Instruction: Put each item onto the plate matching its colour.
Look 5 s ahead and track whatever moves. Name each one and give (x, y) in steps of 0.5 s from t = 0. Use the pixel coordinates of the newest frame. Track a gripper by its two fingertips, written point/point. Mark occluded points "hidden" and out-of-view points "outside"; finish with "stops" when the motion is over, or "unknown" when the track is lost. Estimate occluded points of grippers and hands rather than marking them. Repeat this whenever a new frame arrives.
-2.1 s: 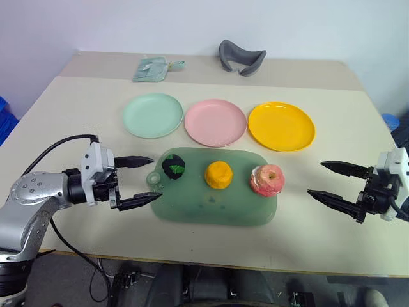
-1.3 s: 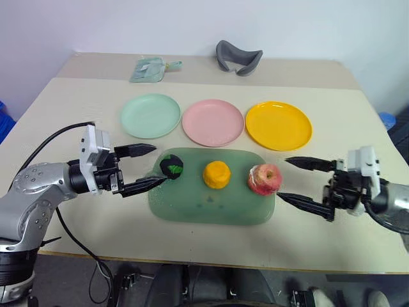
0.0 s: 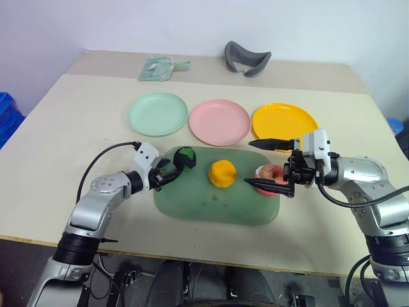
dark green and black ball: (185, 158) (192, 151) (199, 146) (201, 145) (201, 146) (190, 139) (142, 108) (151, 101) (148, 102) stops
left gripper: (170, 160)/(183, 169) (173, 153)/(188, 168) (177, 141)/(195, 158) (186, 135)/(205, 151) (195, 133)/(215, 148) (184, 129)/(201, 137) (137, 101)/(155, 93) (167, 120)/(190, 134) (181, 150)/(192, 175) (159, 161)/(166, 191) (161, 169)/(169, 200)
right gripper: (248, 143)/(243, 179) (249, 142)/(243, 178) (249, 140)/(242, 176) (249, 139)/(242, 174) (249, 138)/(242, 173) (249, 137)/(241, 171) (247, 132)/(239, 168) (241, 134)/(234, 169) (233, 143)/(226, 177) (215, 151)/(210, 182) (212, 159)/(208, 187)

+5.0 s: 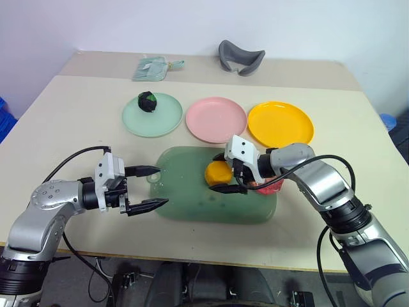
yellow-orange round lump: (219, 173) (217, 174) (245, 91) (261, 116) (266, 119) stops
pink-red apple: (267, 178) (267, 178) (267, 178) (263, 177) (264, 179) (266, 181) (265, 177) (246, 141) (220, 117) (217, 122) (216, 122)
left gripper: (161, 169)/(169, 200) (160, 171)/(170, 201) (160, 167)/(173, 196) (161, 164)/(175, 192) (164, 164)/(176, 192) (167, 163)/(178, 191) (168, 163)/(179, 191) (157, 151)/(174, 171) (143, 135)/(170, 146) (142, 142)/(168, 156) (143, 155)/(166, 175)
right gripper: (212, 159)/(208, 187) (208, 159)/(206, 182) (246, 75)/(233, 96) (269, 97)/(250, 113) (273, 114)/(255, 133) (271, 143)/(256, 164) (269, 161)/(255, 183) (252, 129)/(235, 145) (226, 105)/(208, 121) (236, 118)/(218, 137) (270, 140)/(252, 163)

